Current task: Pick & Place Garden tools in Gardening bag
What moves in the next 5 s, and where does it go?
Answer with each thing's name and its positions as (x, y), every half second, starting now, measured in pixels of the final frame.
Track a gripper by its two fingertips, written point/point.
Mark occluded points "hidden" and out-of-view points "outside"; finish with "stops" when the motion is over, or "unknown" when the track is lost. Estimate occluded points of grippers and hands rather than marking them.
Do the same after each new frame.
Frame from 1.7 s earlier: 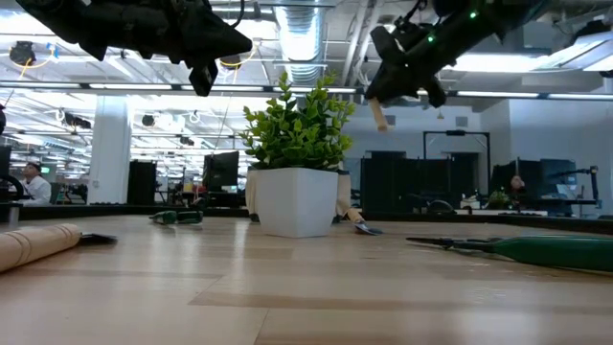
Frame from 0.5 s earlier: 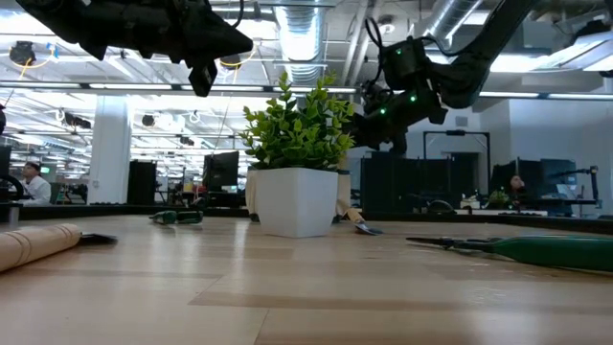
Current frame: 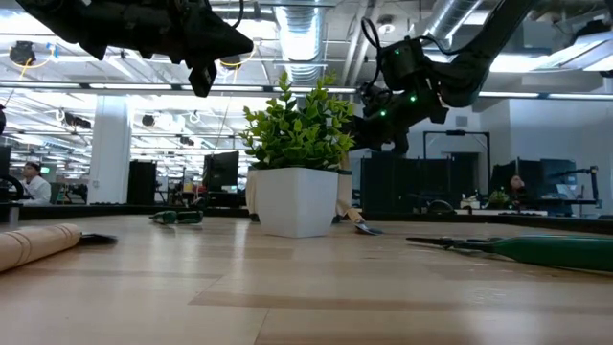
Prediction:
robot's left gripper: (252, 46)/(252, 46) (252, 46)/(252, 46) (252, 46)/(252, 46) (252, 46)/(252, 46) (252, 46)/(252, 46) (252, 46)/(252, 46) (252, 46)/(252, 46) (252, 46)/(252, 46) (252, 46)/(252, 46) (253, 48)/(253, 48) (255, 62)/(255, 61)
robot's right gripper: (338, 147)/(342, 148) (331, 159)/(334, 160) (323, 157)/(336, 162) (320, 135)/(335, 141) (326, 140)/(337, 144) (328, 123)/(332, 124) (331, 140)/(334, 141) (334, 145)/(336, 146) (326, 136)/(335, 138) (317, 114)/(327, 118) (317, 87)/(325, 92)

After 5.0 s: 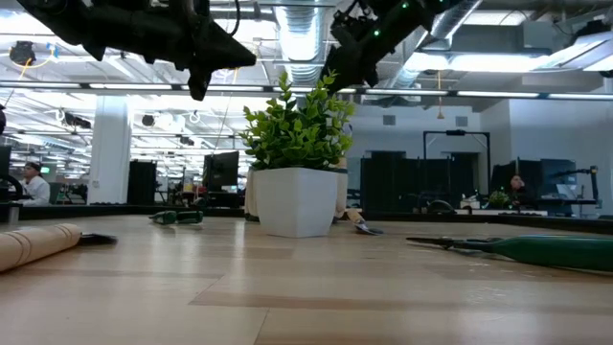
robot's left gripper: (255, 62)/(255, 61) (253, 76)/(253, 76) stops
robot's right gripper: (317, 87)/(325, 92) (330, 95)/(330, 95) (347, 115)/(347, 115) (333, 111)/(333, 111) (331, 142)/(331, 142) (332, 142)/(332, 142) (328, 122)/(328, 122) (326, 126)/(326, 126) (322, 134)/(322, 134) (327, 139)/(323, 138) (327, 154)/(324, 152)

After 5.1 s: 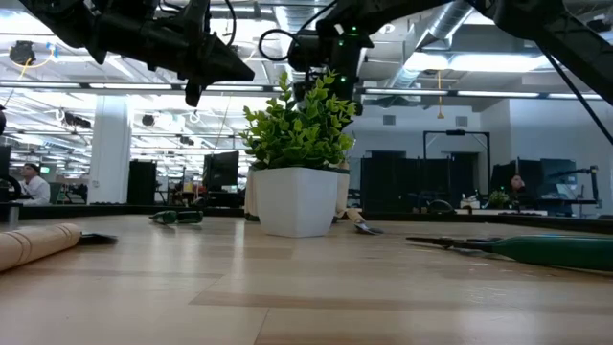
wooden-handled hand rake: (338, 169) (347, 169) (359, 169) (363, 169) (356, 162) (375, 168) (415, 166) (450, 163) (465, 161) stops
canvas gardening bag with green trim: (296, 184) (302, 184) (315, 184) (319, 184) (315, 181) (334, 183) (367, 183) (397, 182) (411, 182) stops
wooden-handled metal trowel: (359, 221) (359, 221) (359, 221) (359, 221) (359, 221) (362, 222) (371, 222) (378, 222) stops
green spray bottle: hidden hidden hidden hidden hidden hidden hidden (367, 171) (380, 171) stops
robot's right gripper: (327, 153)/(325, 152) (343, 157)/(343, 157) (357, 157)/(357, 157) (359, 157)/(359, 157) (353, 146)/(353, 146) (366, 159)/(366, 159) (416, 160)/(416, 160) (442, 150)/(442, 150) (457, 146)/(457, 146) (454, 145)/(451, 146) (431, 115)/(426, 118)

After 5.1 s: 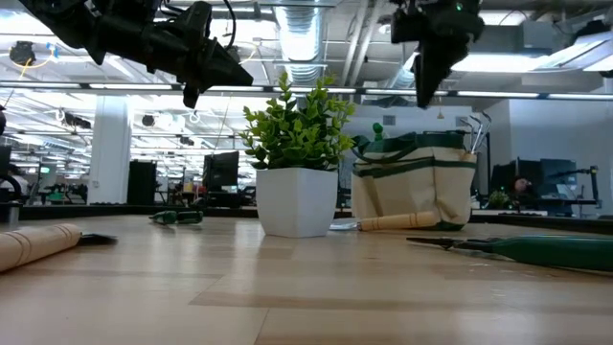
robot's right gripper: (423, 104)/(419, 107) (451, 109)/(450, 110) (437, 154)/(437, 154) (446, 176)/(446, 176) (455, 179)/(455, 179) (454, 139)/(454, 139) (389, 117)/(389, 117) (369, 135)/(374, 140) (369, 145)/(371, 146) (380, 139)/(381, 140) (381, 132)/(387, 135)

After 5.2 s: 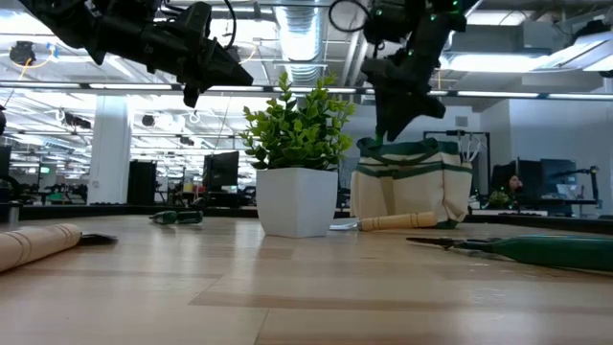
robot's left gripper: (252, 80)/(252, 80) (252, 80)/(252, 80) (252, 81)/(252, 81) (252, 81)/(252, 81) (252, 81)/(252, 81) (252, 81)/(252, 81) (248, 80)/(248, 80) (235, 48)/(235, 48) stops
robot's right gripper: (379, 136)/(387, 141) (373, 157)/(381, 161) (394, 150)/(394, 150) (405, 150)/(405, 150) (408, 138)/(408, 144) (403, 92)/(404, 95) (401, 58)/(402, 60) (385, 33)/(385, 34) (406, 39)/(406, 39) (424, 29)/(424, 29) (422, 125)/(422, 125)

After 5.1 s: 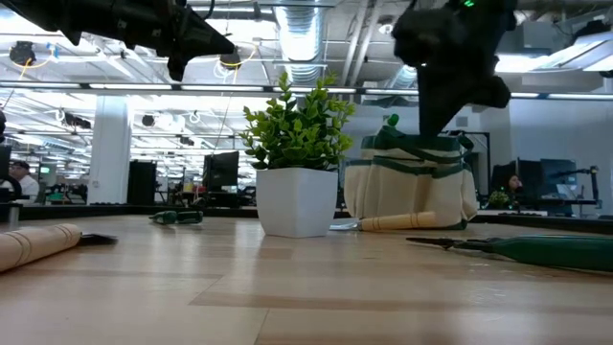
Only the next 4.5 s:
robot's left gripper: (234, 48)/(234, 47) (234, 48)/(234, 48) (234, 48)/(234, 48) (234, 48)/(234, 48) (234, 45)/(234, 45) (231, 34)/(231, 33) (226, 33)/(226, 33) stops
robot's right gripper: (422, 138)/(422, 138) (396, 180)/(396, 180) (402, 196)/(408, 191) (424, 177)/(430, 174) (410, 166)/(411, 165) (377, 125)/(377, 125) (413, 107)/(413, 107) (455, 182)/(455, 182) (448, 205)/(448, 205) (465, 211)/(465, 211)

